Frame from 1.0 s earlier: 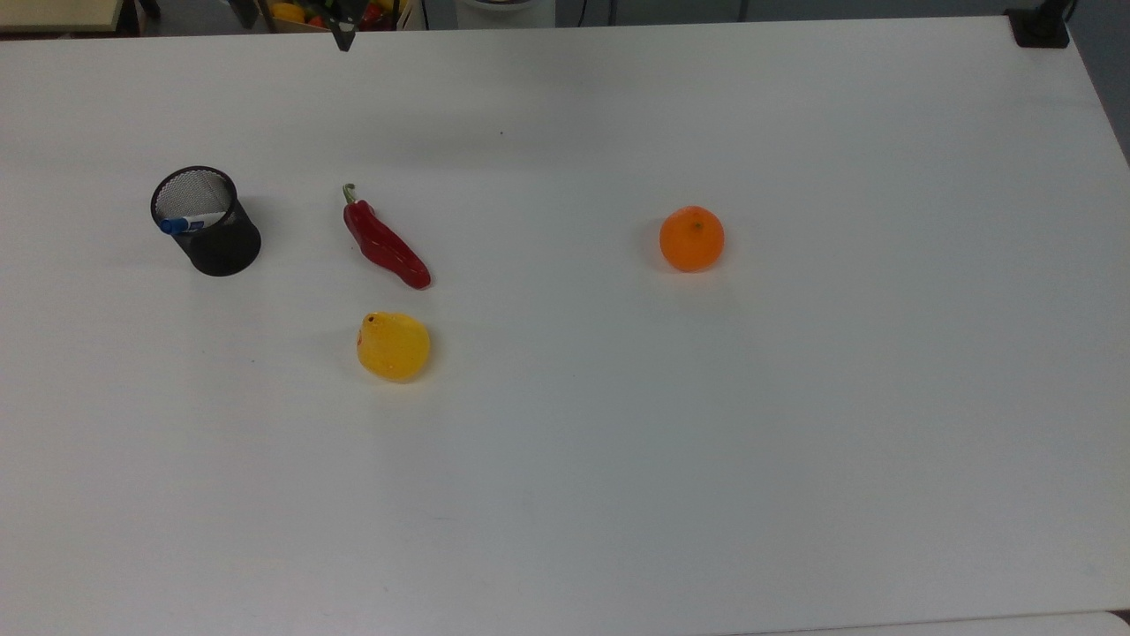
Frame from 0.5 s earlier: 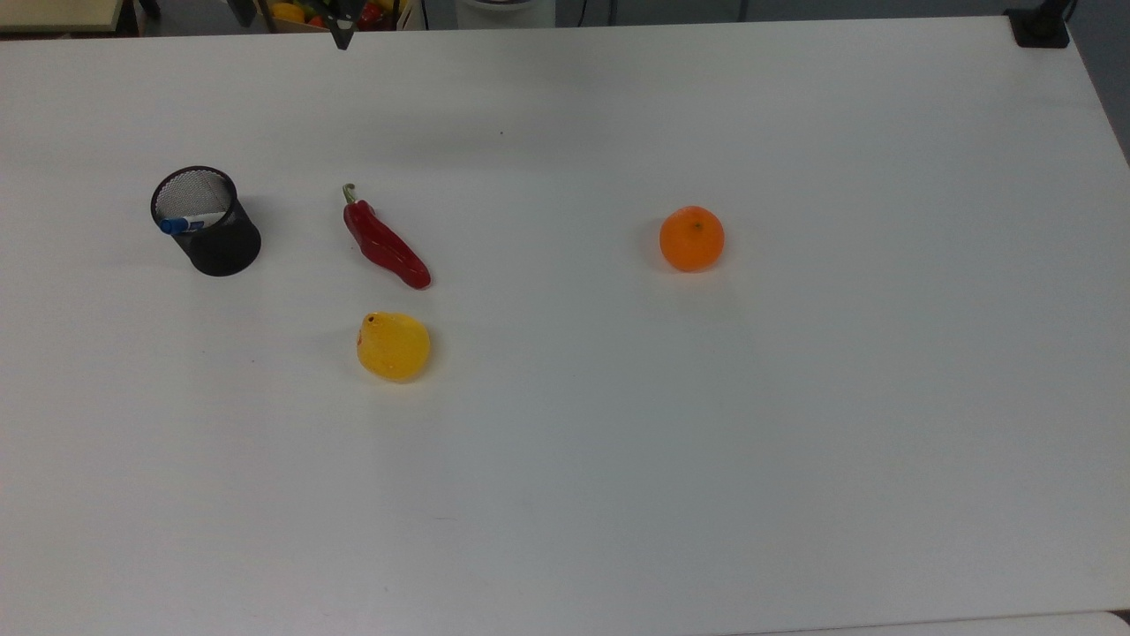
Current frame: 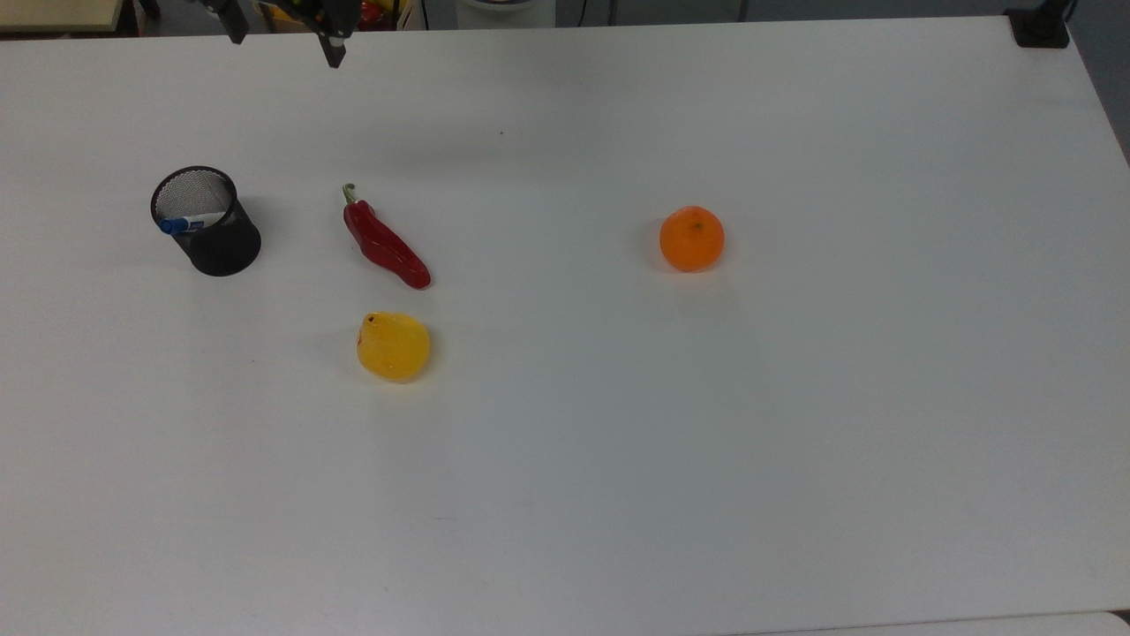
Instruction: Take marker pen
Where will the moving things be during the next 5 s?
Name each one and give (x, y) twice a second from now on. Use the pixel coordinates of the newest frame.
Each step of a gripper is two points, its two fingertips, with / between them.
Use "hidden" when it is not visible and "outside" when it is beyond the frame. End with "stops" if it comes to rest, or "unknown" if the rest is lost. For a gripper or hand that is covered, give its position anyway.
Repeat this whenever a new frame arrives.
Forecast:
blue and white marker pen: (201, 221) (201, 221) (201, 221) (201, 221) (201, 221) (200, 221) (198, 221) (158, 206) (170, 166) (296, 128) (404, 117)
gripper: (245, 41)/(334, 63) (212, 94)/(302, 119) (171, 167)/(244, 197) (122, 195)/(189, 221) (148, 216)/(189, 231) (159, 221)/(177, 228) (159, 222)/(172, 227) (113, 202)/(127, 208) (119, 147)/(134, 152) (258, 121)/(273, 123) (389, 126)/(404, 126)

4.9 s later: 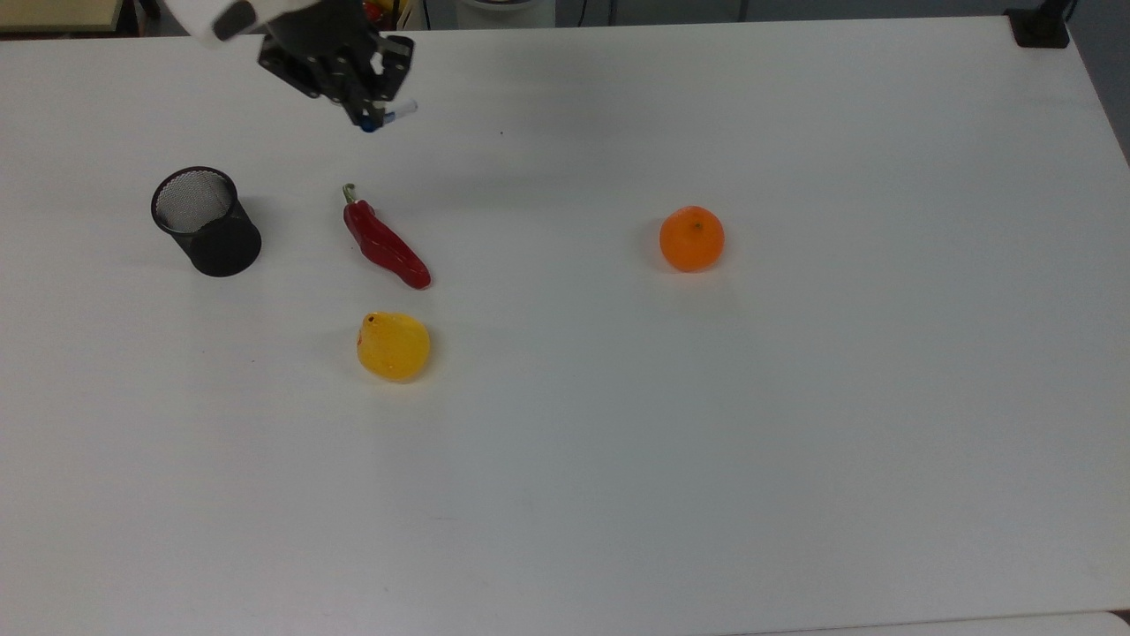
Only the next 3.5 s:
blue and white marker pen: (388, 117) (452, 120) (474, 142) (488, 161) stops
gripper: (364, 120)/(379, 121) (447, 150)/(462, 149) (493, 180)/(507, 179) (504, 194)/(517, 192) (488, 209)/(533, 205) (460, 199)/(536, 197) (370, 78)/(462, 90) (372, 21)/(464, 34)

